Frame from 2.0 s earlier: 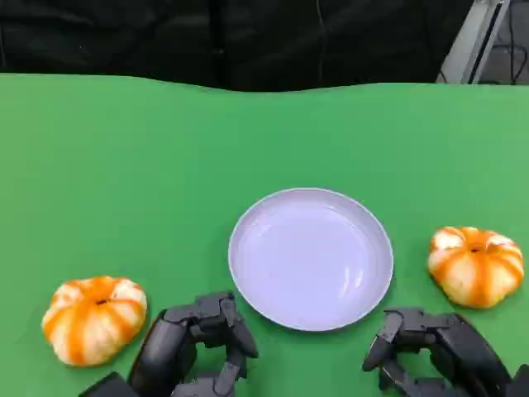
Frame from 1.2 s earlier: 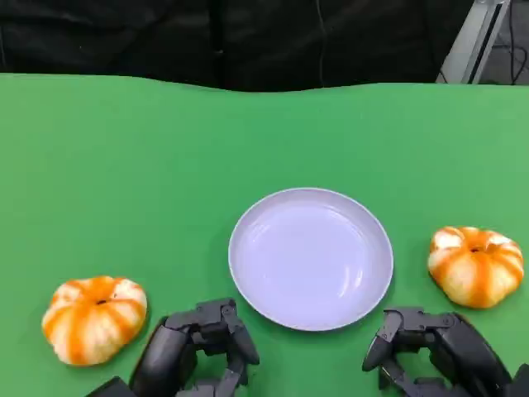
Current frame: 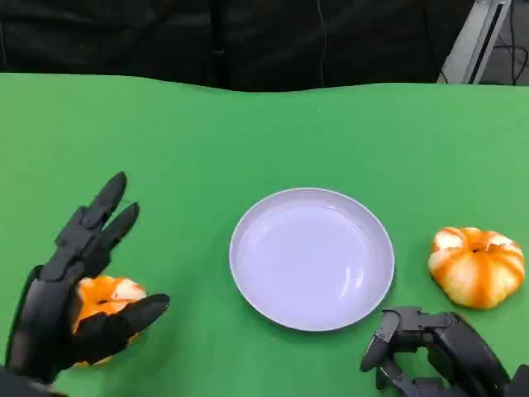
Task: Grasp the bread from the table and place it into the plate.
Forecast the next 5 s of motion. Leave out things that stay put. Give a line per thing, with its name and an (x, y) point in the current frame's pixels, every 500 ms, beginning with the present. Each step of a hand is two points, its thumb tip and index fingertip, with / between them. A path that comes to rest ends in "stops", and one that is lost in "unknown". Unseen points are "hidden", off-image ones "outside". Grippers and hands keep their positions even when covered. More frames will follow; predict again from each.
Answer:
orange-striped round bread: (94, 320) (94, 320) (94, 320) (92, 317) (89, 314) (87, 313) (86, 317) (89, 311) (105, 294) (126, 268) (165, 254)
left robot hand: (169, 299)/(123, 172) (142, 318)/(105, 192) (144, 352)/(127, 241) (134, 348)/(123, 253) (124, 343)/(120, 265) (115, 339)/(117, 277) (112, 341)/(117, 292) (112, 341)/(117, 297) (122, 331)/(131, 285) (147, 312)/(152, 266) (183, 301)/(191, 257)

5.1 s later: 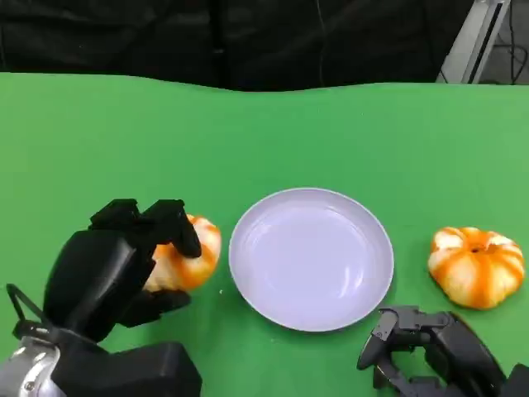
orange-striped round bread: (173, 251) (225, 232) (274, 230) (292, 241) (295, 243) (298, 247) (295, 263) stops
left robot hand: (190, 299)/(198, 256) (239, 280)/(248, 239) (283, 276)/(296, 236) (300, 284)/(316, 246) (299, 280)/(319, 247) (308, 280)/(337, 235) (329, 270)/(343, 187) (311, 245)/(320, 169) (281, 231)/(290, 168) (226, 268)/(239, 203) (219, 326)/(234, 258)
right robot hand: (379, 360)/(359, 368) (378, 360)/(357, 368) (373, 363)/(351, 371) (369, 367)/(348, 376) (369, 366)/(348, 375) (369, 366)/(348, 375) (368, 365)/(345, 373) (368, 366)/(345, 374) (368, 367)/(346, 376) (371, 368)/(349, 377) (375, 371)/(352, 379)

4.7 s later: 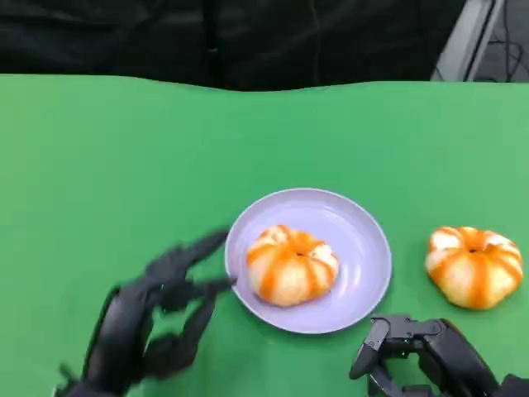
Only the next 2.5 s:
left robot hand: (212, 295)/(231, 229) (223, 347)/(236, 277) (223, 349)/(248, 311) (223, 352)/(260, 345) (230, 357)/(259, 357) (236, 361)/(258, 366)
right robot hand: (374, 369)/(351, 378) (376, 372)/(353, 380) (380, 377)/(357, 385) (384, 381)/(360, 390) (387, 387)/(364, 394) (390, 392)/(367, 395)

